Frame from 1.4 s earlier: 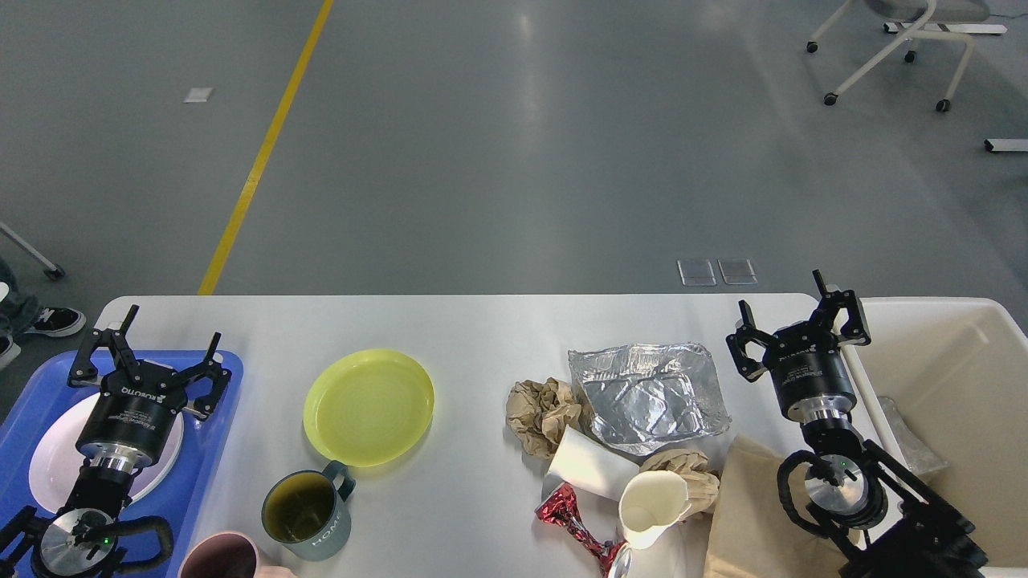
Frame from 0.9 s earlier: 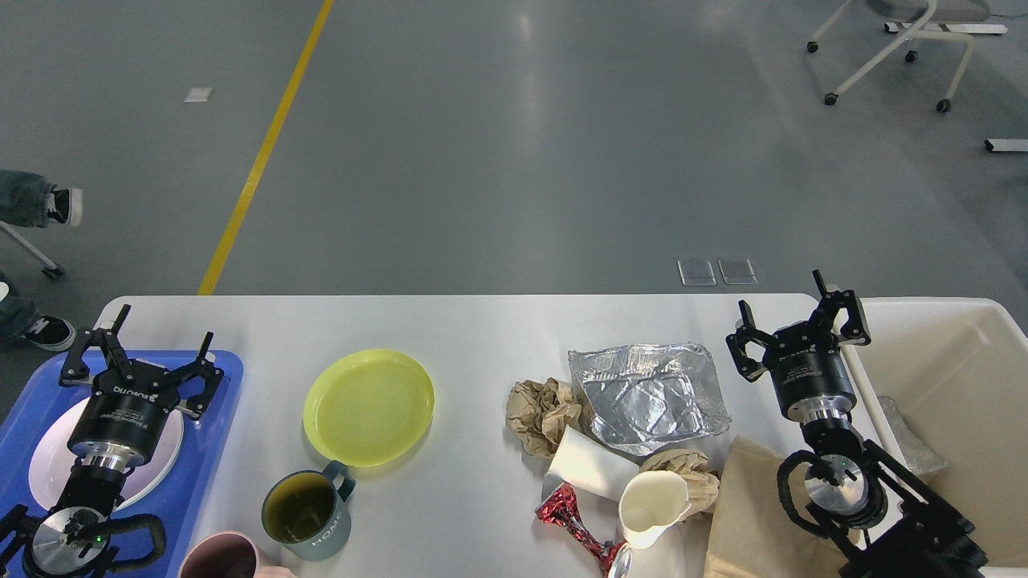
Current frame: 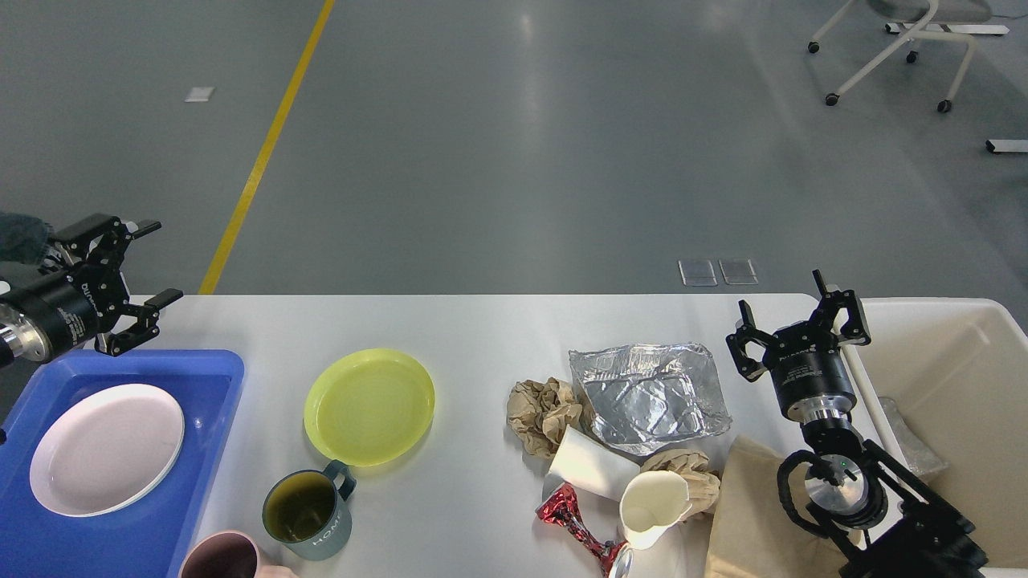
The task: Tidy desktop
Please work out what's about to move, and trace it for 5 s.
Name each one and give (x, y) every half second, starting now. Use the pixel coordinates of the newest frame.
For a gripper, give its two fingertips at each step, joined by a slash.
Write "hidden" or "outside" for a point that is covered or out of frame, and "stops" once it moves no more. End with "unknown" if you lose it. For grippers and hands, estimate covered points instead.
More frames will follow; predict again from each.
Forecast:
teal HOME mug: (308, 512) (308, 512) (307, 512) (308, 512) (307, 512) (308, 512) (308, 512) (308, 512) (300, 496) (287, 470) (272, 437)
robot's left gripper: (159, 226)/(178, 289) (226, 160)/(168, 195) (337, 238)/(253, 238) (336, 322)/(223, 325) (327, 325)/(217, 336) (305, 416)/(217, 423) (295, 494)/(221, 491) (293, 497)/(233, 493) (275, 512)/(273, 511) (271, 508)/(271, 508) (232, 434)/(232, 434)

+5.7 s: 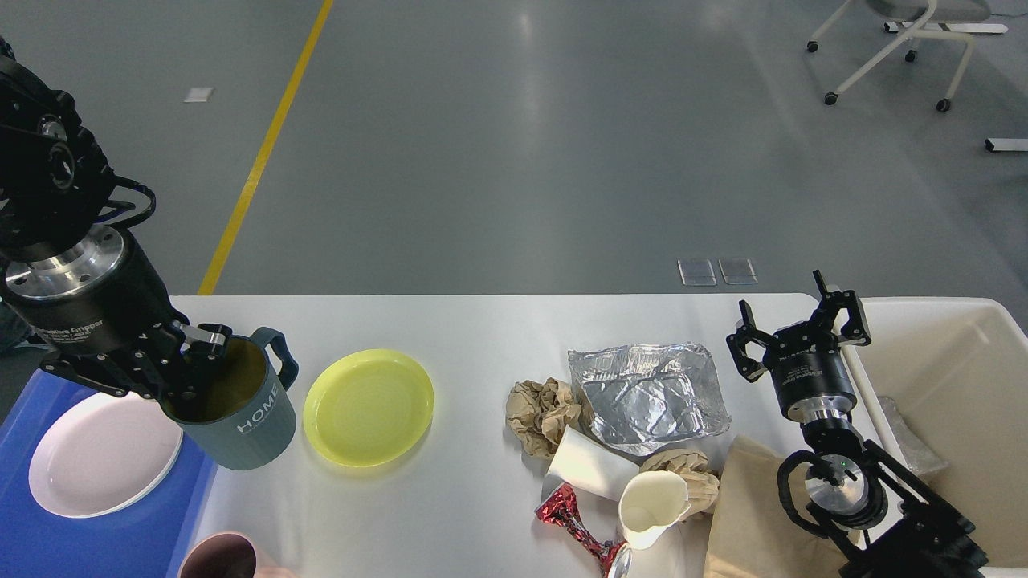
teal HOME mug: (234, 400) (139, 442) (96, 509) (101, 537) stops
robot's left gripper: (189, 404)/(189, 404) (86, 441)/(86, 441) (56, 539)/(55, 540) (64, 555)/(59, 557) (102, 531)/(21, 558) (77, 495)/outside (166, 318)/(72, 331) (266, 274)/(158, 284) (276, 299)/(169, 311) (267, 429)/(172, 443) (274, 498)/(196, 525)

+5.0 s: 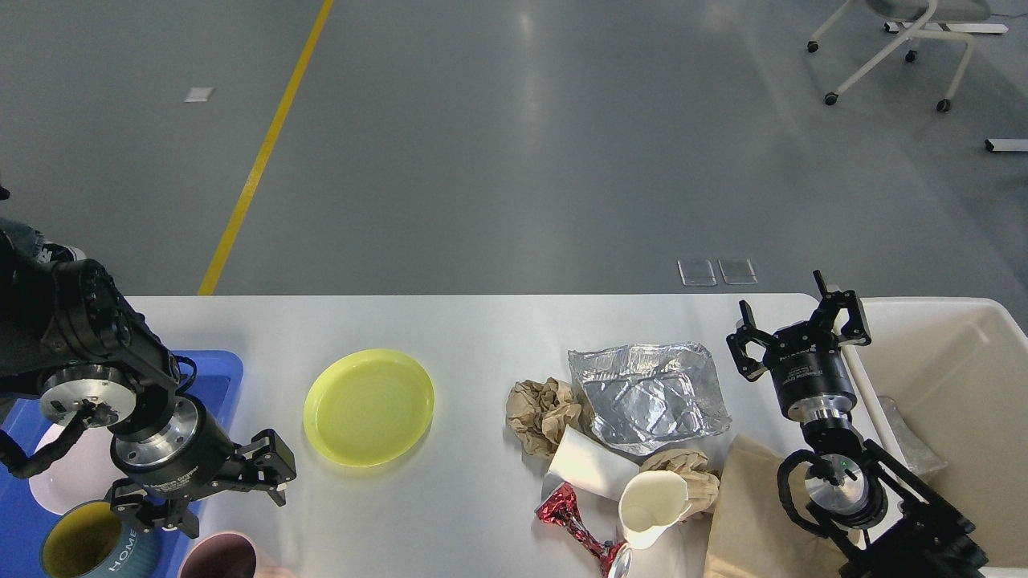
pink mug: (230, 573) (230, 573) (228, 574) (221, 576) (209, 576) (196, 561) (167, 503) hidden hidden hidden hidden
robot's left gripper: (274, 499)/(196, 527) (271, 521)/(199, 557) (277, 549)/(228, 573) (251, 551)/(241, 556) (247, 546)/(242, 548) (234, 540)/(234, 540) (200, 477)/(200, 477) (189, 333)/(189, 333) (126, 321)/(126, 321) outside outside

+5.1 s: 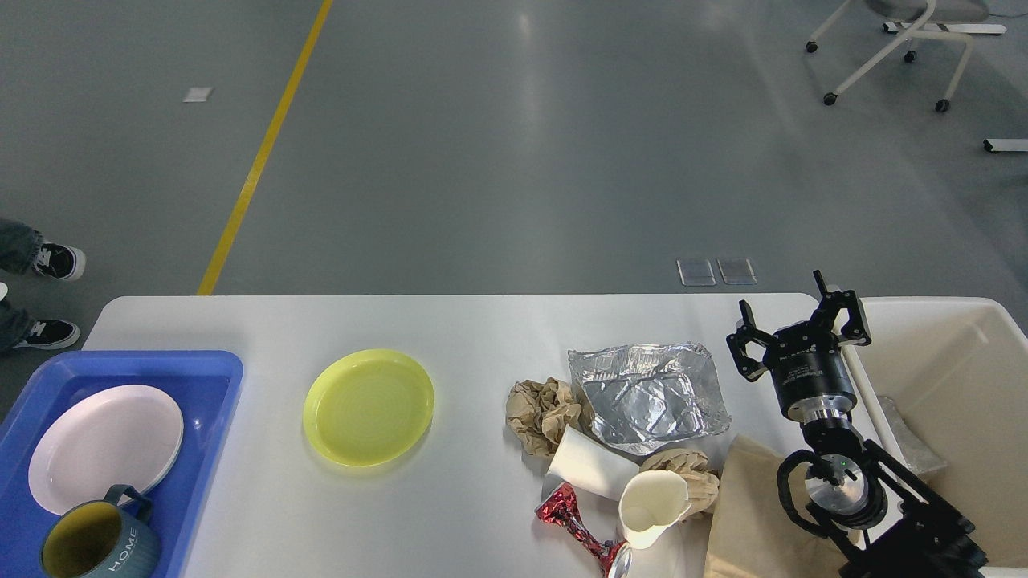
robot's left gripper: outside outside outside (11, 519)/outside outside outside (178, 89)/(73, 77) (261, 240)/(147, 253) (260, 287)/(150, 304) (278, 335)/(192, 359) (314, 404)/(249, 436)

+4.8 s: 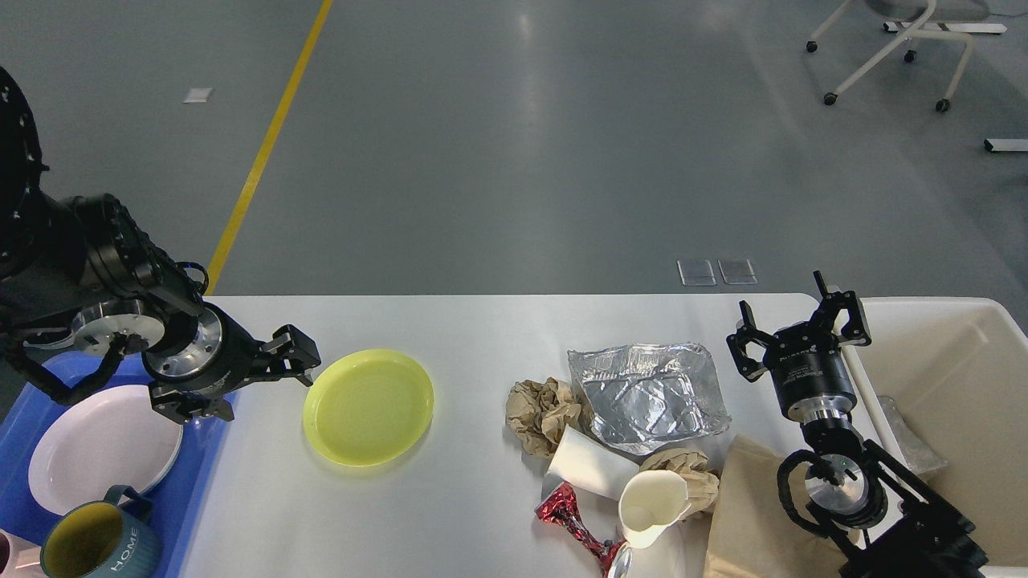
yellow-green plate: (368, 408) (368, 408) (368, 408) (369, 408) (369, 408) (370, 407) (372, 407) (375, 405) (359, 360) (316, 307) (208, 308)
robot's left gripper: (301, 376)/(229, 406) (326, 409)/(270, 447) (319, 423)/(271, 466) (326, 429)/(295, 461) (330, 441)/(316, 456) (332, 443)/(319, 457) (324, 453)/(324, 453) (325, 451)/(325, 451) (296, 403)/(296, 403) (251, 340)/(251, 340) (166, 334)/(166, 334)

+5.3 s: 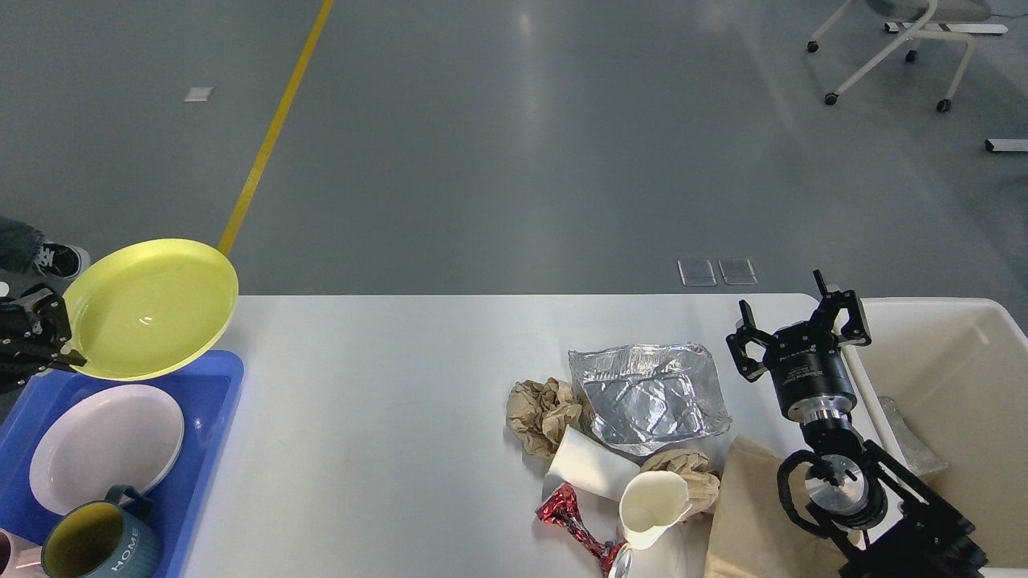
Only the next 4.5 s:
yellow-green plate: (149, 308) (78, 378) (81, 412) (93, 434) (103, 443) stops
robot's left gripper: (57, 366)/(57, 366) (11, 440)/(11, 440) (7, 476)/(7, 476) (21, 485)/(21, 485) (42, 463)/outside (44, 443)/outside (54, 269)/(24, 333) (116, 142)/(156, 209) (158, 220)/(225, 255) (152, 288)/(222, 316)

